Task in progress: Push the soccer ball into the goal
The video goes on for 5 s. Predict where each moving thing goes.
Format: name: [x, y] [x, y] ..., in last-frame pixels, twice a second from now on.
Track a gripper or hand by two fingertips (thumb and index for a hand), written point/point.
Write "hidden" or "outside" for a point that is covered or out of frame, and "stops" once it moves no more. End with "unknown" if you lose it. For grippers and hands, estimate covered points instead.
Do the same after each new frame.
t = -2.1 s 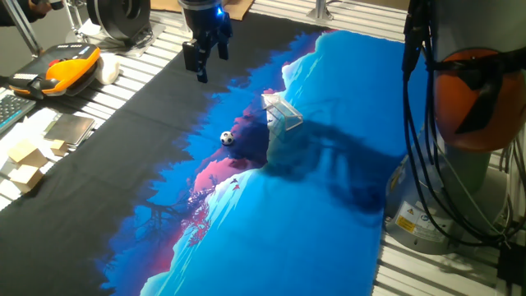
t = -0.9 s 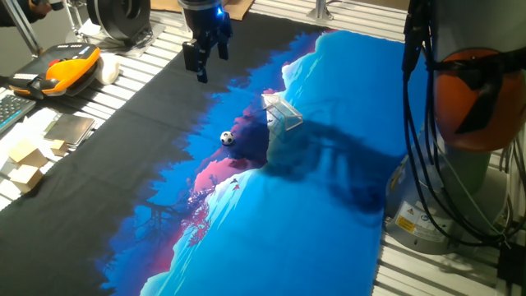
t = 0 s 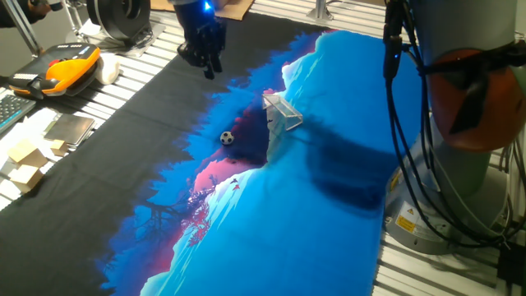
human operator's hand: [47, 7]/[51, 2] [49, 8]/[53, 3] [52, 10]/[58, 4] [56, 12]/[67, 7] [58, 15]/[70, 10] [58, 16]/[70, 11] [51, 11]/[62, 5] [45, 12]/[51, 7] [41, 9]/[47, 4] [38, 9]/[43, 4] [40, 12]/[48, 7]
gripper: [211, 78]/[217, 73] [215, 83]/[215, 83] [222, 94]/[222, 94] [226, 111]/[226, 111] [227, 120]/[227, 120] [226, 122]/[226, 122] [226, 122]/[226, 122] [226, 122]/[226, 122] [226, 121]/[226, 121] [220, 121]/[220, 121] [213, 129]/[213, 129]

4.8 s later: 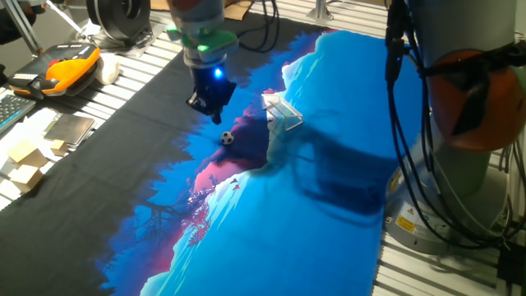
small black and white soccer ball: [227, 138] [227, 138] [227, 138] [227, 138] [231, 135] [236, 130] [236, 129] [236, 128] [239, 128] [244, 128] [250, 128]
human operator's hand: [36, 11]/[42, 6] [46, 13]/[58, 9] [51, 11]/[66, 8] [52, 11]/[67, 8] [54, 11]/[70, 8] [57, 12]/[73, 8] [55, 11]/[70, 7] [53, 10]/[67, 6] [53, 10]/[67, 5] [52, 8]/[63, 4] [52, 8]/[62, 3]
gripper: [217, 123]/[217, 123] [214, 133]/[214, 133] [216, 138]/[216, 138] [218, 141]/[218, 141] [221, 140]/[221, 140] [227, 136]/[227, 136] [224, 131]/[224, 131] [223, 130]/[223, 130] [229, 130]/[229, 130] [234, 131]/[234, 131] [239, 131]/[239, 131]

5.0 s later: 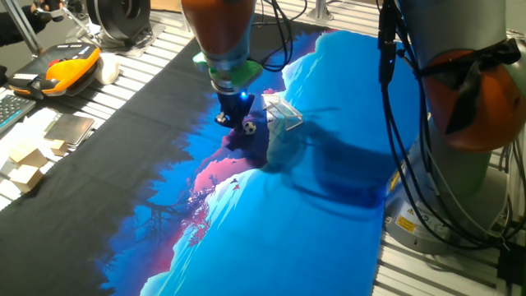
small black and white soccer ball: [250, 128] [250, 128] [253, 128] [256, 127] [258, 127] [258, 127] [258, 127] [258, 127] [258, 127] [271, 116] [281, 108]
human operator's hand: [52, 8]/[62, 3] [52, 8]/[62, 3] [51, 8]/[62, 3] [50, 8]/[61, 3] [49, 8]/[60, 3] [46, 10]/[54, 4] [40, 11]/[47, 5] stops
gripper: [239, 131]/[239, 131] [240, 132]/[240, 132] [245, 127]/[245, 127] [243, 126]/[243, 126] [238, 132]/[238, 132] [238, 132]/[238, 132] [238, 132]/[238, 132] [243, 135]/[243, 135] [251, 132]/[251, 132] [263, 127]/[263, 127] [258, 126]/[258, 126]

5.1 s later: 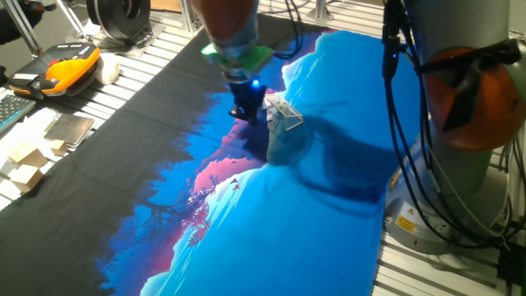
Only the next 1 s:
gripper: [254, 125]/[254, 125] [244, 120]/[244, 120] [240, 114]/[240, 114]

